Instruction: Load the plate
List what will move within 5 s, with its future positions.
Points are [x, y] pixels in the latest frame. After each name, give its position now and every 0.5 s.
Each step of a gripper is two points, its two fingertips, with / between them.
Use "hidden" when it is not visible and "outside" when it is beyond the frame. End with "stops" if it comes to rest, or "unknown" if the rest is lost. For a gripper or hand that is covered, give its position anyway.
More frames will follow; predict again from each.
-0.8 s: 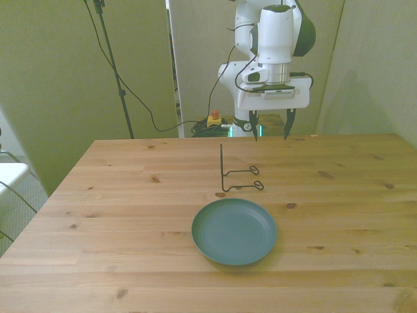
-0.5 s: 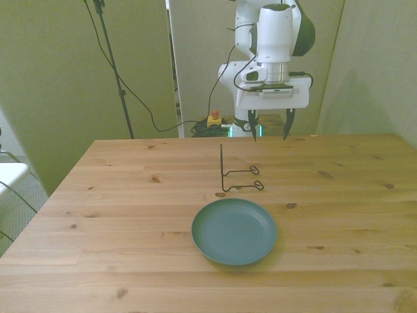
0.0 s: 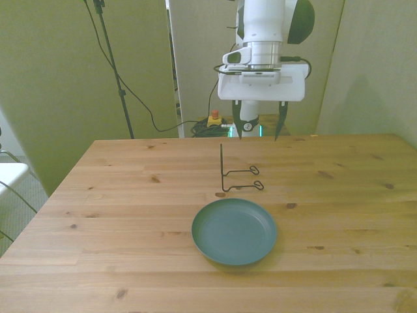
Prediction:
teal plate: [234, 232] [234, 232] [234, 232] [234, 232] [234, 232] [234, 232] [234, 232] [234, 232] [235, 232] [239, 233] [248, 219]
robot gripper: [240, 140]/[275, 141] [188, 150]/[223, 156] [166, 169]/[199, 174] [157, 189]/[188, 193] [171, 205]/[203, 206] [186, 221]/[218, 220] [192, 227]/[225, 225] [194, 229]/[224, 229] [195, 231]/[219, 231] [200, 232]/[210, 232] [206, 215]/[211, 216]

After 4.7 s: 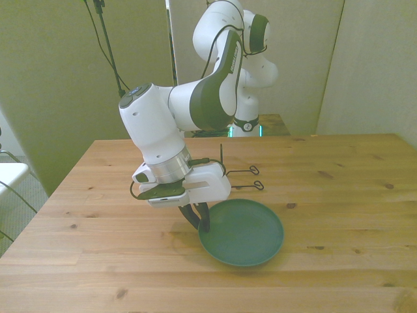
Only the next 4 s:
teal plate: [241, 233] [252, 209] [264, 186] [321, 113] [290, 123] [258, 133] [239, 143] [238, 149] [237, 151]
robot gripper: [201, 232]/[207, 232] [209, 204]/[214, 205] [218, 175]/[222, 177] [276, 98]/[281, 95] [257, 101]/[262, 100] [238, 105]/[243, 105] [226, 112]/[231, 112] [225, 120]/[229, 119] [224, 121]/[229, 121]

